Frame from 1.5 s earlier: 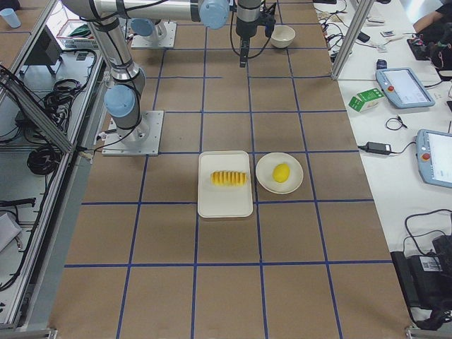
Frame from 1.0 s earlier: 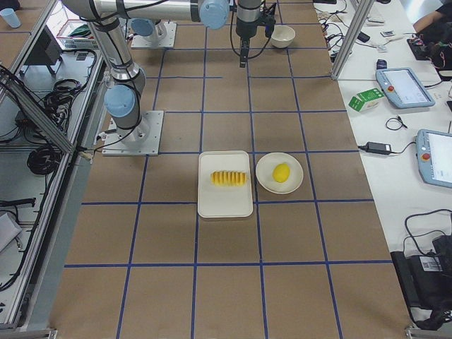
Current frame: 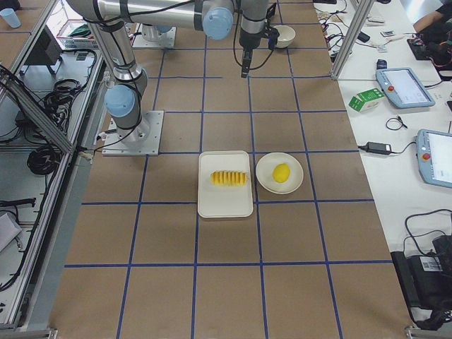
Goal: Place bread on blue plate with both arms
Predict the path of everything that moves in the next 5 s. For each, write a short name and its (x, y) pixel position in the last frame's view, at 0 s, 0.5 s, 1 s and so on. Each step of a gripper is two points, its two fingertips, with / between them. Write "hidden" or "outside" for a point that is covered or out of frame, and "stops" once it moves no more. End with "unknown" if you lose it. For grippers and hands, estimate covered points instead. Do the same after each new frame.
yellow ridged bread: (229, 178) (229, 178) (229, 178) (229, 178) (229, 178) (229, 177) (229, 177) (237, 155) (247, 130) (256, 106) (256, 92)
right gripper: (244, 78)/(244, 72) (242, 117)/(243, 110) (241, 156)/(241, 148) (238, 180)/(238, 172) (235, 186)/(235, 177) (234, 185)/(234, 176) (234, 184)/(234, 175) (241, 161)/(242, 153) (251, 135)/(252, 128) (259, 109)/(261, 103) (258, 96)/(260, 90)

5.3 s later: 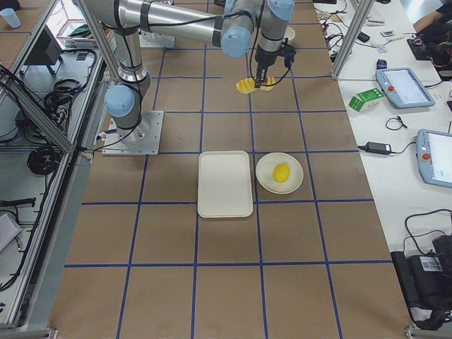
yellow ridged bread: (256, 84) (255, 84) (255, 82) (255, 78) (255, 73) (254, 68) (252, 63) (250, 58) (246, 60) (241, 65) (240, 67)
blue plate: hidden hidden (232, 18) (236, 37) (240, 57) (243, 72) stops
right gripper: (258, 88)/(259, 81) (257, 88)/(259, 81) (257, 86)/(258, 80) (257, 81)/(258, 75) (257, 76)/(258, 71) (256, 71)/(257, 66) (254, 66)/(255, 61) (252, 61)/(252, 56) (247, 63)/(248, 58) (242, 69)/(243, 64) (245, 69)/(245, 64)

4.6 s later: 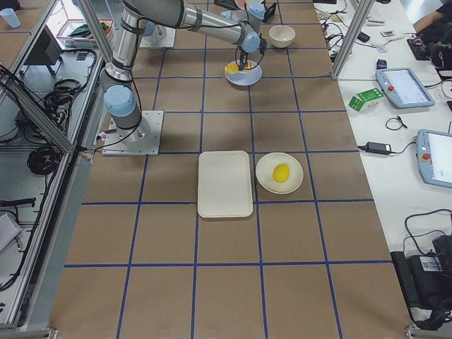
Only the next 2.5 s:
right gripper: (241, 70)/(242, 65) (246, 69)/(246, 63) (250, 68)/(250, 62) (250, 66)/(250, 60) (247, 63)/(247, 57) (245, 61)/(245, 56)

